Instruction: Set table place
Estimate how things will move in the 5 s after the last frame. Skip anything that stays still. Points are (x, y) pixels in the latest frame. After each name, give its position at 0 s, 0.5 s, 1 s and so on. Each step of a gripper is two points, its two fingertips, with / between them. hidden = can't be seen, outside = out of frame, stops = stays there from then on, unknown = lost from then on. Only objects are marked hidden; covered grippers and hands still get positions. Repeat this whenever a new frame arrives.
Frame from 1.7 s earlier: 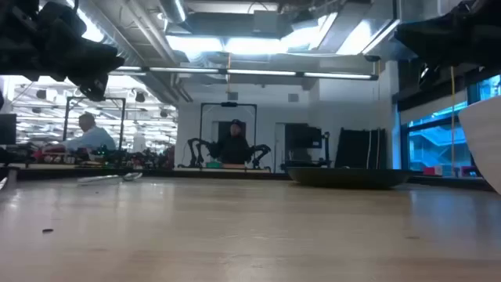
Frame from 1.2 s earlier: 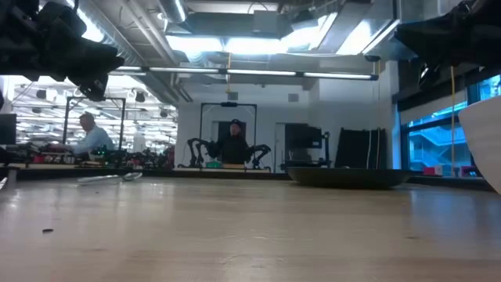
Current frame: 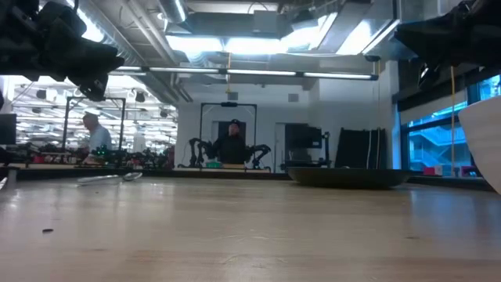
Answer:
robot's left gripper: (122, 61)/(117, 54) (122, 61)/(117, 54) (122, 61)/(117, 54) (122, 61)/(117, 54) (120, 57)/(114, 57) (126, 56)/(122, 59) outside outside outside outside outside
robot's right gripper: (399, 29)/(396, 34) (399, 29)/(396, 34) (404, 24)/(400, 29) (398, 31)/(396, 36) (395, 38)/(394, 43) (396, 37)/(394, 42) (410, 4)/(408, 10) outside outside (372, 11)/(373, 20) (371, 63)/(370, 75)

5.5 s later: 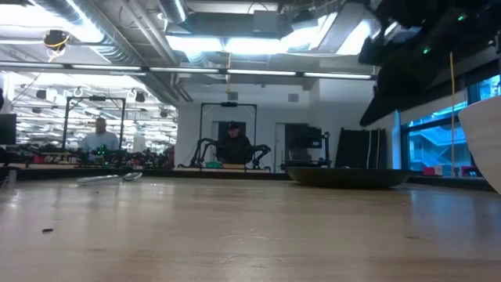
dark round plate: (350, 177) (350, 177) (350, 177) (353, 177) (322, 169) (290, 161) (259, 154) (246, 173) (247, 180) stops
robot's right gripper: (360, 129)/(359, 130) (348, 157)/(347, 159) (345, 178)/(345, 178) (335, 184)/(335, 184) (296, 134)/(296, 134) (289, 74)/(289, 75) (296, 141)/(295, 142) (280, 178)/(278, 178) (272, 187)/(269, 188) (264, 182)/(261, 187) (232, 72)/(231, 95)

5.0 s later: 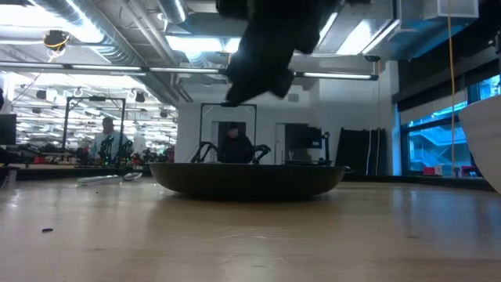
white ribbed bowl: (495, 146) (495, 146) (495, 146) (495, 146) (495, 144) (490, 146) (484, 129) (461, 107) (369, 61) (277, 15) (255, 43)
robot's right gripper: (232, 72)/(231, 95) (386, 33)/(374, 55) (476, 1)/(446, 30) outside/(495, 108) outside/(499, 129) (479, 140)/(455, 146) outside (454, 108)/(452, 108) (313, 27)/(312, 27) (273, 17)/(274, 18) (289, 72)/(289, 73)

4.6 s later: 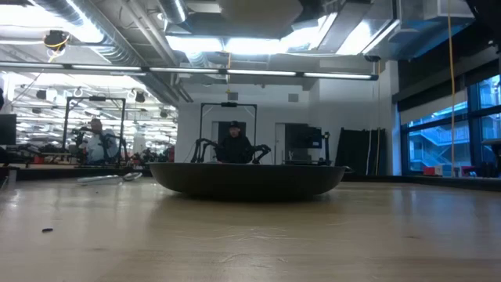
white ribbed bowl: (259, 6) (254, 52) (254, 89) (266, 114) (268, 128) (258, 131) (263, 143) (253, 149) (248, 147) stops
robot's right gripper: (274, 24)/(275, 25) (283, 79)/(284, 80) (284, 116)/(284, 116) (295, 128)/(296, 128) (290, 144)/(291, 144) (284, 145)/(285, 145) (296, 162)/(296, 163) (284, 160)/(287, 162) (278, 156)/(283, 160) (278, 155)/(283, 159) (277, 152)/(282, 156)

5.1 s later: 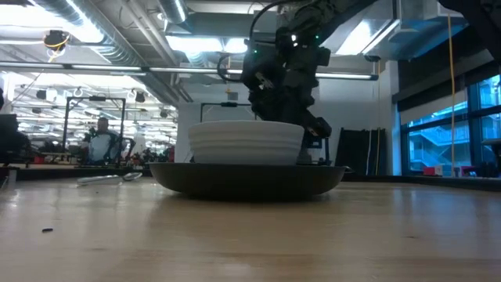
robot's left gripper: outside outside outside outside outside outside outside outside outside (195, 22)/(198, 13) (199, 31)/(202, 23)
robot's right gripper: (273, 147)/(277, 151) (269, 123)/(274, 127) (256, 112)/(260, 116) (256, 134)/(256, 134) (262, 152)/(262, 152) (265, 150)/(265, 150) (239, 113)/(239, 113) outside outside outside outside

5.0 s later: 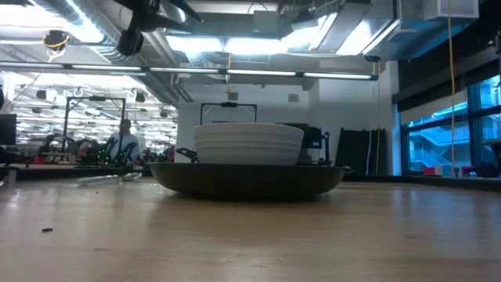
robot's left gripper: (199, 31)/(202, 23) (191, 35)/(196, 25) (189, 33)/(193, 23) (188, 30)/(192, 21) (160, 34)/(166, 24) (125, 34)/(133, 24) (67, 40)/(81, 32) outside outside outside outside
robot's right gripper: outside outside outside outside outside outside outside outside/(371, 7) (354, 7)/(358, 13) stops

